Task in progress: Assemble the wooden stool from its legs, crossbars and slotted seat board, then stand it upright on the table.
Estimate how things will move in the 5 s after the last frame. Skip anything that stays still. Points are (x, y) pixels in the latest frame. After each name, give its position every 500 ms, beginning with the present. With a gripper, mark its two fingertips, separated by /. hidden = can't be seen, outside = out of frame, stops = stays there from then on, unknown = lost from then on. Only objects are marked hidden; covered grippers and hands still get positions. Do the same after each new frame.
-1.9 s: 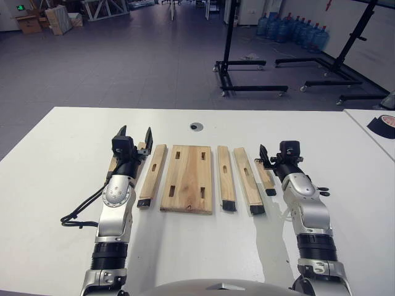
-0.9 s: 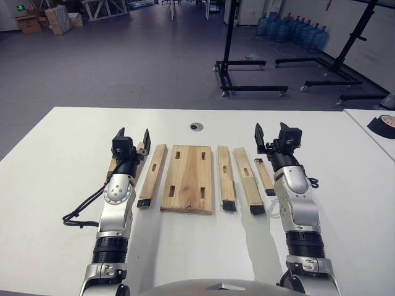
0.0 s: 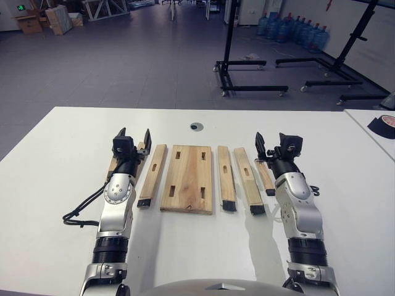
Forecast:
short wooden crossbar: (265, 177) (265, 177) (265, 178) (230, 150) (199, 128) (187, 131) (175, 134) (161, 138) (140, 148) (125, 156) (127, 157)
left gripper: (125, 127)/(148, 128) (128, 132)/(151, 133) (130, 134)/(152, 135) (155, 131)/(168, 130) (174, 128)/(179, 125) (166, 126)/(172, 123) (158, 124)/(165, 121) (148, 124)/(156, 122) (129, 132)/(138, 132) (115, 138)/(124, 140) (122, 140)/(130, 143)
right gripper: (257, 132)/(280, 133) (257, 178)/(279, 176) (262, 182)/(274, 181) (228, 158)/(239, 153) (201, 139)/(211, 132) (200, 146)/(210, 137) (199, 153)/(210, 142) (201, 157)/(212, 145) (214, 148)/(228, 139) (224, 141)/(239, 135) (219, 146)/(233, 139)

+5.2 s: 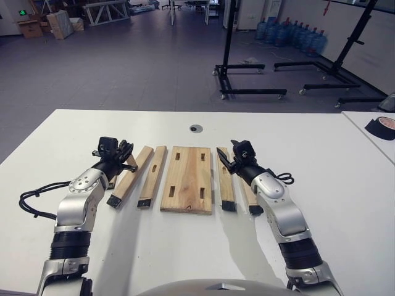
left gripper: (125, 140)/(133, 144) (124, 140)/(134, 145) (124, 140)/(136, 145) (121, 129)/(133, 133) (118, 116)/(129, 117) (118, 107)/(129, 105) (131, 108)/(140, 107) (126, 103)/(138, 102) (126, 153)/(142, 154) (124, 171)/(142, 174) (123, 176)/(141, 180)
right gripper: (217, 147)/(231, 140) (223, 146)/(237, 139) (228, 145)/(243, 138) (228, 144)/(242, 137) (225, 144)/(240, 136) (222, 143)/(237, 135) (220, 141)/(235, 134) (221, 142)/(236, 135) (226, 147)/(241, 140) (226, 147)/(241, 140) (224, 144)/(239, 137)

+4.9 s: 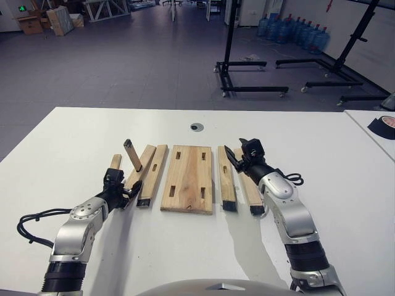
short wooden crossbar: (133, 155) (129, 152) (130, 148) (140, 142) (157, 160) (157, 161) (170, 149) (182, 136) (190, 132) (190, 139) (192, 146)
slotted wooden leg: (137, 175) (135, 169) (145, 163) (174, 159) (189, 182) (191, 183) (200, 165) (209, 147) (215, 138) (218, 143) (220, 148)
slotted wooden seat board: (188, 179) (188, 179) (188, 179) (188, 179) (188, 179) (188, 179) (188, 179) (188, 179) (188, 181) (187, 187) (186, 202)
left gripper: (122, 176)/(141, 181) (125, 174)/(140, 178) (136, 172)/(150, 178) (164, 172)/(178, 181) (173, 192)/(187, 207) (174, 193)/(187, 211) (168, 183)/(182, 199) (162, 173)/(177, 186) (159, 168)/(175, 180) (162, 170)/(178, 182) (166, 176)/(183, 189)
right gripper: (224, 145)/(239, 138) (222, 144)/(237, 137) (216, 141)/(228, 136) (207, 128)/(213, 131) (196, 148)/(199, 146) (199, 157)/(197, 153) (203, 150)/(203, 141) (206, 142)/(209, 130) (209, 140)/(213, 125) (211, 144)/(214, 130) (216, 146)/(216, 134)

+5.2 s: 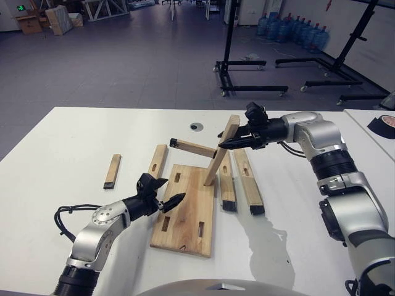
slotted wooden leg: (248, 180) (248, 180) (248, 180) (248, 180) (248, 180) (254, 161) (254, 107) (191, 165) (178, 164) (166, 162) (154, 157)
left gripper: (169, 179)/(186, 193) (168, 182)/(186, 198) (169, 180)/(187, 196) (163, 173)/(183, 187) (157, 165)/(179, 178) (152, 159)/(174, 167) (170, 149)/(186, 161) (171, 148)/(187, 162) (164, 145)/(176, 156) (158, 142)/(165, 149) (151, 137)/(156, 144)
right gripper: (218, 146)/(217, 136) (216, 146)/(215, 136) (215, 159)/(220, 142) (226, 171)/(239, 160) (237, 182)/(257, 177) (249, 168)/(263, 165) (252, 122)/(264, 119) (207, 192)/(212, 173) (207, 200)/(211, 179) (207, 208)/(209, 186) (202, 218)/(204, 188)

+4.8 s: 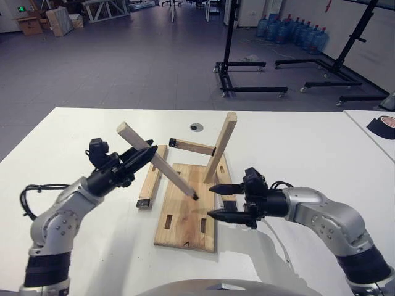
short wooden crossbar: (192, 147) (192, 147) (192, 147) (192, 147) (199, 154) (205, 161) stops
slotted wooden leg: (220, 149) (220, 149) (220, 149) (220, 149) (227, 153) (233, 158) stops
slotted wooden seat board: (188, 207) (188, 207) (188, 207) (188, 207) (203, 216) (213, 225) (214, 227) (214, 226) (214, 226) (212, 223) (212, 223)
slotted wooden leg: (159, 162) (147, 151) (145, 152) (145, 154) (148, 155) (163, 160) (169, 163) (170, 163) stops
left gripper: (154, 140)/(158, 146) (147, 131)/(152, 141) (145, 134)/(152, 144) (145, 136)/(153, 146) (148, 137)/(156, 147) (163, 141)/(169, 150) (172, 145)/(175, 155) (174, 146)/(177, 157) (174, 147)/(177, 157) (177, 143)/(180, 154) (176, 145)/(179, 157)
right gripper: (207, 213)/(209, 189) (196, 225)/(198, 187) (202, 222)/(202, 183) (200, 223)/(195, 186) (220, 236)/(202, 200) (234, 245)/(211, 210) (236, 246)/(211, 211) (235, 245)/(210, 211) (234, 245)/(210, 211) (231, 243)/(209, 208) (231, 243)/(209, 208)

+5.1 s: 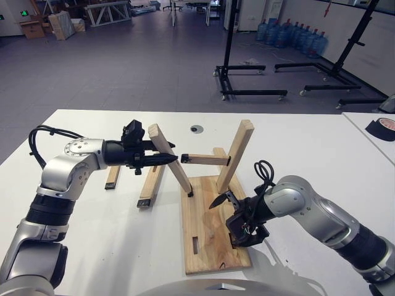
slotted wooden seat board: (212, 223) (212, 223) (211, 223) (211, 223) (210, 223) (210, 223) (211, 223) (211, 223) (215, 224) (220, 224) (220, 224)
slotted wooden leg: (172, 161) (169, 160) (170, 161) (171, 161) (172, 160) (174, 159) (177, 159) (178, 161) (180, 163) (183, 165) (183, 165)
left gripper: (175, 146)/(178, 157) (172, 144)/(175, 155) (174, 146)/(176, 157) (176, 147)/(178, 159) (177, 144)/(179, 155) (179, 142)/(181, 152) (183, 143)/(185, 154) (185, 146)/(188, 158) (186, 148)/(189, 160) (189, 151)/(192, 162) (189, 151)/(193, 163)
right gripper: (231, 243)/(209, 208) (231, 243)/(208, 208) (230, 243)/(207, 208) (230, 242)/(207, 208) (230, 242)/(207, 208) (230, 242)/(207, 208) (230, 243)/(207, 208) (230, 243)/(208, 207) (212, 211)/(203, 172) (193, 176)/(196, 135) (206, 195)/(202, 155)

